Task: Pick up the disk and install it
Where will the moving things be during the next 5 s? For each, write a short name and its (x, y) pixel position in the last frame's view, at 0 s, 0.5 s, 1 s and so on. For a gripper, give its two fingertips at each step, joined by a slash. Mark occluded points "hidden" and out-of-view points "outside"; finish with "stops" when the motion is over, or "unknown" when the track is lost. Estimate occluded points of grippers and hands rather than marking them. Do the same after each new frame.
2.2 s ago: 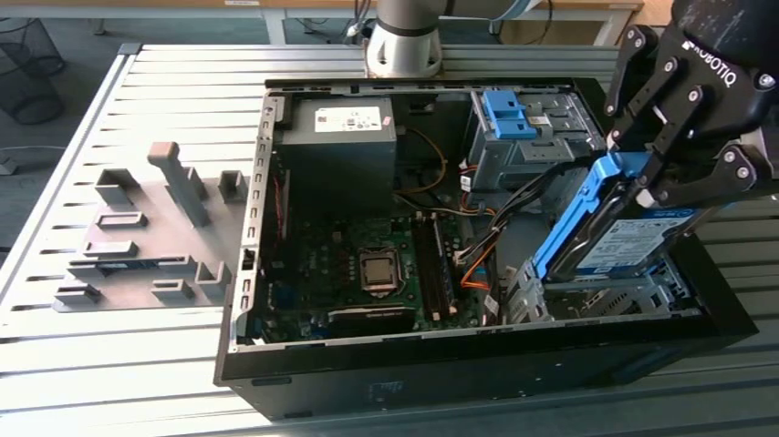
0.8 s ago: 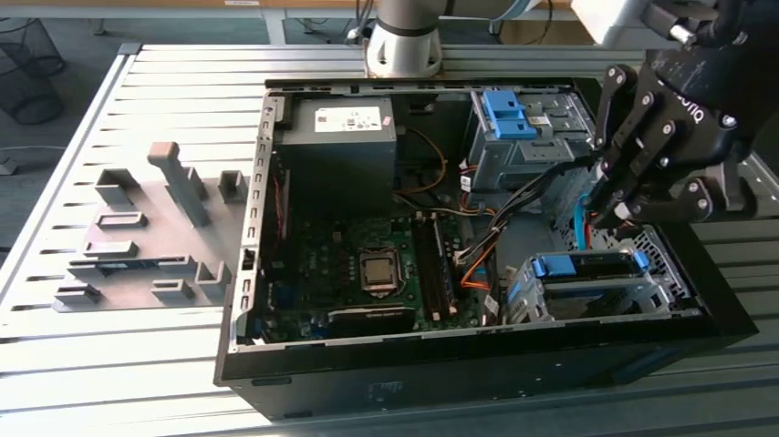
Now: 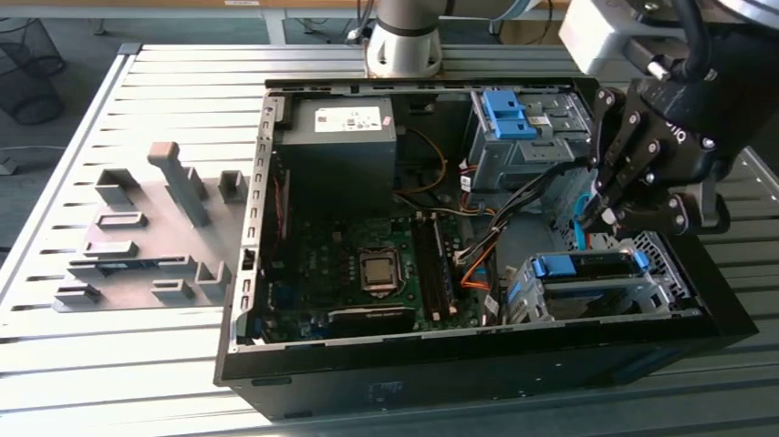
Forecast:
gripper: (590, 224)/(591, 225) (585, 231)/(586, 231) (581, 237)/(581, 237) (576, 242)/(577, 243) (575, 243)/(576, 244) (575, 243)/(576, 244) (575, 243)/(576, 244) (586, 243)/(586, 244) (609, 243)/(609, 244) (631, 243)/(631, 244) (634, 241)/(634, 242)

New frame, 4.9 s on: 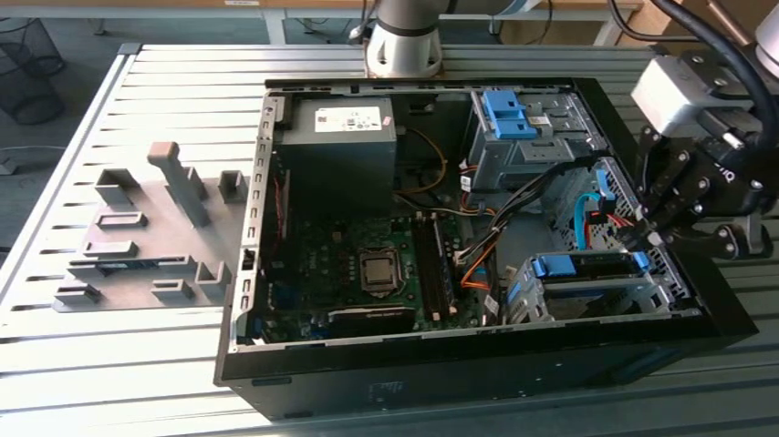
gripper: (635, 243)/(635, 244) (627, 230)/(628, 230) (625, 227)/(625, 227) (625, 226)/(626, 229) (623, 223)/(627, 231) (620, 222)/(627, 236) (618, 224)/(625, 238) (616, 225)/(623, 238) (616, 224)/(621, 235) (616, 226)/(619, 232) (608, 227)/(611, 232)

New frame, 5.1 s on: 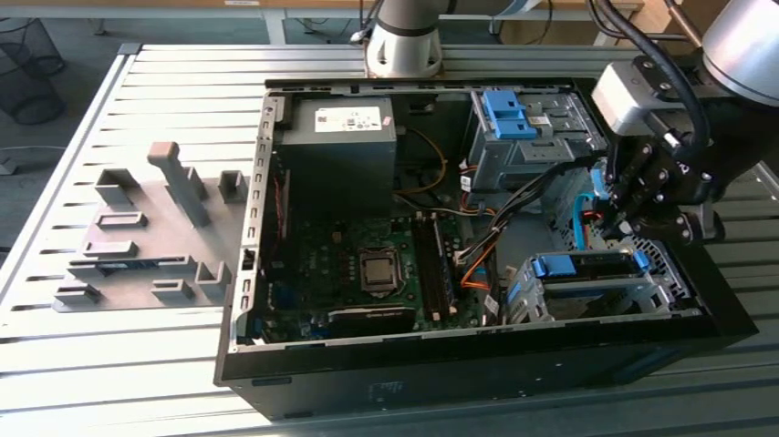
gripper: (607, 227)/(610, 233) (605, 234)/(607, 240) (605, 240)/(608, 246) (605, 241)/(607, 247) (605, 245)/(608, 250) (605, 246)/(607, 252) (604, 247)/(607, 253) stops

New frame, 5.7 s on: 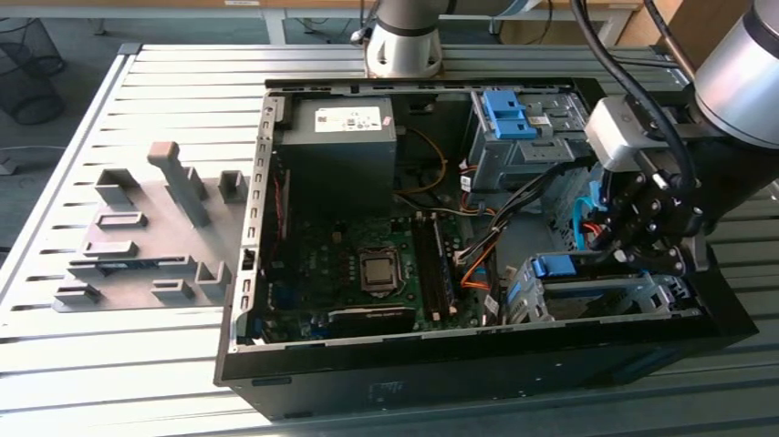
gripper: (601, 249)/(605, 258) (606, 241)/(612, 253) (609, 245)/(610, 248) (610, 246)/(610, 246) (610, 246)/(610, 246) (610, 246)/(610, 246) (608, 246)/(608, 246) (603, 246)/(604, 247) (610, 237)/(610, 238) (622, 223)/(622, 224) (618, 218)/(618, 219)

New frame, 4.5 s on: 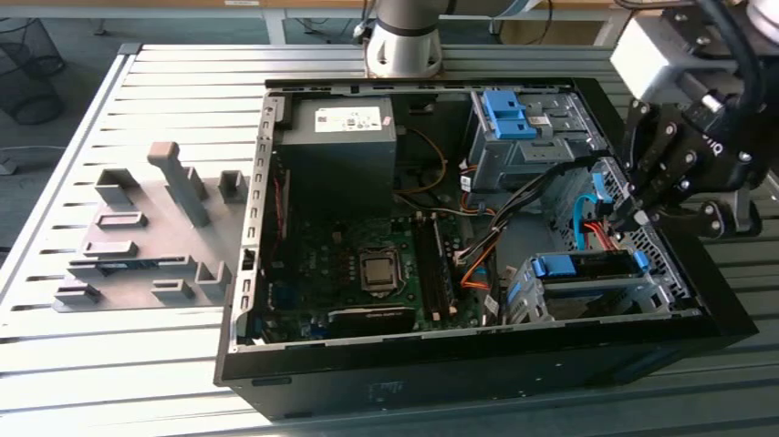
gripper: (622, 223)/(622, 224) (618, 218)/(618, 219) (617, 211)/(617, 212) (612, 201)/(612, 202) (608, 195)/(611, 201) (604, 188)/(610, 201) (601, 190)/(610, 209) (599, 196)/(609, 215) (598, 204)/(608, 223) (597, 210)/(606, 228) (600, 216)/(603, 222)

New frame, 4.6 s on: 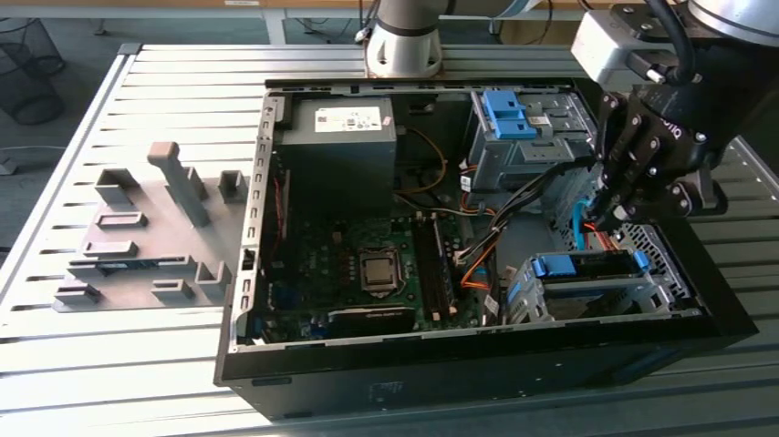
gripper: (597, 211)/(606, 226) (600, 217)/(603, 223) (602, 225)/(605, 231) (600, 232)/(603, 238) (603, 235)/(606, 241) (602, 240)/(604, 246) (599, 241)/(601, 247) (595, 241)/(598, 247) stops

